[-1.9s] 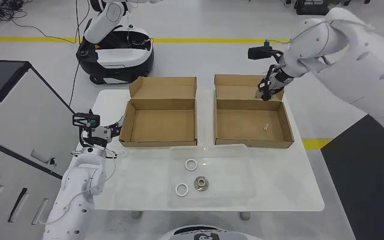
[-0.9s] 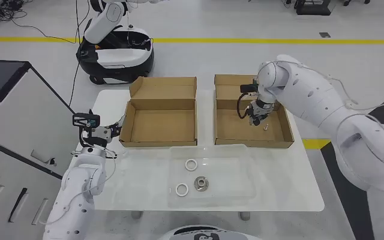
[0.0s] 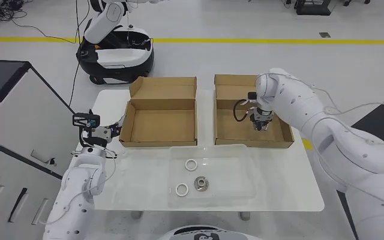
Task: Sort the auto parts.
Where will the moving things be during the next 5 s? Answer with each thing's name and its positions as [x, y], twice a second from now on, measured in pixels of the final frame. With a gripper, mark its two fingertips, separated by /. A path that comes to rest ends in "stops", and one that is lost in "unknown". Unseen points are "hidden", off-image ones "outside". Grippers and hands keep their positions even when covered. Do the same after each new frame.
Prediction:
robot's left gripper: [88, 112]/[127, 117] [88, 112]/[127, 117] [88, 112]/[127, 117] [88, 112]/[127, 117] [88, 112]/[127, 117] [88, 112]/[127, 117] [88, 112]/[127, 117] [88, 112]/[127, 117] [88, 112]/[127, 117] [93, 107]/[133, 115] [129, 97]/[163, 120]
robot's right gripper: [257, 129]/[258, 129] [255, 126]/[255, 126] [253, 129]/[254, 129] [245, 128]/[260, 129] [238, 115]/[270, 119] [234, 108]/[266, 115] [246, 112]/[271, 129] [289, 106]/[289, 131] [304, 106]/[293, 132] stops

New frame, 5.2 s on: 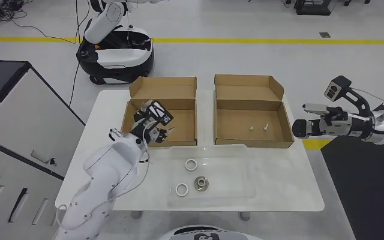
robot's left gripper: [145, 101]/[174, 130] [174, 111]/[190, 148] [190, 123]/[203, 161] [193, 136]/[205, 174] [194, 142]/[206, 180] [200, 149]/[208, 189] [205, 154]/[211, 193] [205, 166]/[209, 187] [201, 170]/[206, 192] [201, 173]/[205, 192] [200, 169]/[204, 188]

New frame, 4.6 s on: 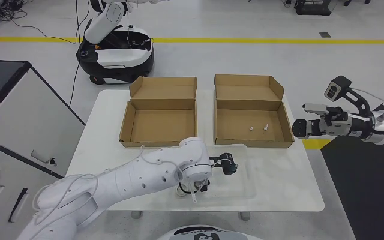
round metal flange: [202, 184] [202, 184] [202, 184] [202, 183] [203, 181] [204, 173] [203, 165] [193, 161] [189, 165] stops
robot's left gripper: [201, 172]/[205, 191] [200, 170]/[205, 188] [200, 174]/[204, 189] [200, 174]/[203, 188] [203, 176]/[204, 182] [207, 171]/[208, 177] [205, 159]/[206, 166] [191, 157]/[191, 164] [189, 159]/[188, 168] stops

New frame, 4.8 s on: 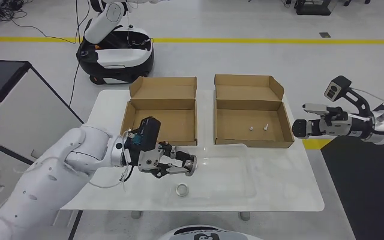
round metal flange: [191, 166] [191, 166] [191, 165] [190, 160] [180, 158] [169, 155] [157, 154] [142, 153] [139, 148] [116, 142] [136, 131]
robot's left gripper: [190, 158]/[189, 167] [190, 158]/[189, 167] [191, 158]/[189, 167] [191, 149]/[188, 160] [174, 134]/[169, 147] [154, 132]/[148, 147] [161, 147]/[157, 160] [139, 140]/[132, 155] [150, 140]/[145, 154] [115, 128]/[106, 145] [126, 127]/[118, 143]

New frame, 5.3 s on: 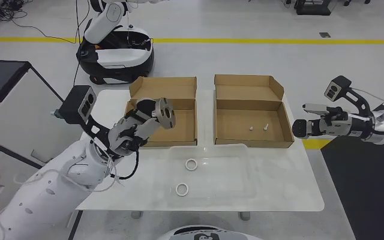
round metal flange: [165, 113] [187, 98] [198, 93] [187, 102] [175, 115] [173, 121] [173, 122] [173, 122] hidden hidden hidden
robot's left gripper: [161, 106]/[159, 116] [184, 94]/[186, 102] [196, 91]/[199, 98] [186, 98]/[189, 103] [175, 112]/[177, 117] [174, 118]/[175, 122] [172, 116]/[176, 125] [170, 98]/[181, 127] [183, 101]/[192, 135] [199, 113]/[207, 151] [206, 127]/[212, 167]

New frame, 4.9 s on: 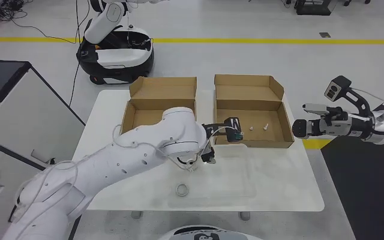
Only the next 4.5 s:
robot's left gripper: [207, 126]/[213, 165] [199, 134]/[203, 175] [195, 147]/[199, 183] [196, 157]/[199, 178] [192, 155]/[193, 171] [192, 155]/[193, 168] [191, 157]/[192, 171] [194, 165]/[195, 183] stops

